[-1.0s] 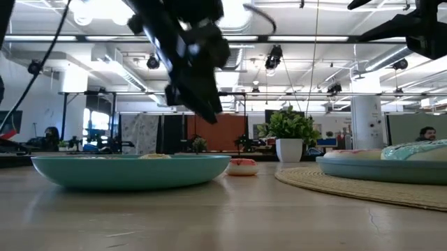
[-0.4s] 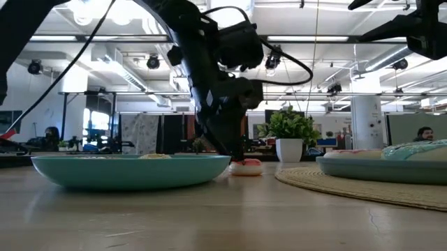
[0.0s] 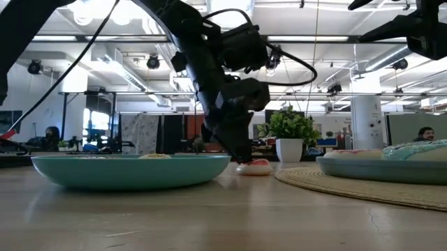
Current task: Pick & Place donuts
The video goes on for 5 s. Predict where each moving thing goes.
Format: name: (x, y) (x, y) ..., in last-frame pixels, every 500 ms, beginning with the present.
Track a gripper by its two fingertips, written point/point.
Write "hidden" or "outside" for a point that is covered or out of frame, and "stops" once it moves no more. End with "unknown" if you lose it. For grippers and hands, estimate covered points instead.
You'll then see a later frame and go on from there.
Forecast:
red-iced donut: (255, 167) (197, 89) (131, 154) (137, 161) (140, 166) stops
robot's left gripper: (251, 168)/(251, 168) (194, 89)/(194, 89) (133, 151)/(131, 149) (139, 110)/(133, 104) outside (157, 14)/(155, 1) (128, 51)/(126, 40) (125, 52)/(123, 41) (113, 69)/(109, 59) (112, 47)/(106, 35) (113, 51)/(107, 40)
robot's right gripper: (350, 13)/(357, 39) (350, 12)/(358, 39) (351, 13)/(358, 39) (351, 12)/(359, 39) outside outside/(319, 1) (324, 69)/(320, 88) (330, 98)/(329, 115) (340, 36)/(333, 57) outside/(361, 2) outside/(361, 3)

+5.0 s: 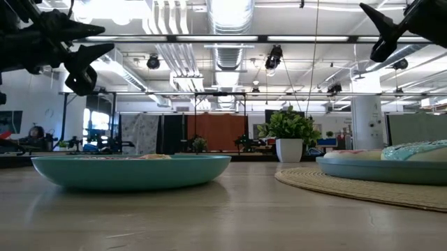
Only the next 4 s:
robot's left gripper: (113, 51)/(107, 40) (113, 51)/(107, 39) (113, 51)/(107, 40) (113, 51)/(107, 40) (113, 63)/(107, 58) (116, 69)/(111, 63) stops
robot's right gripper: outside/(361, 3) (359, 36)/(348, 51) (355, 61)/(345, 67) stops

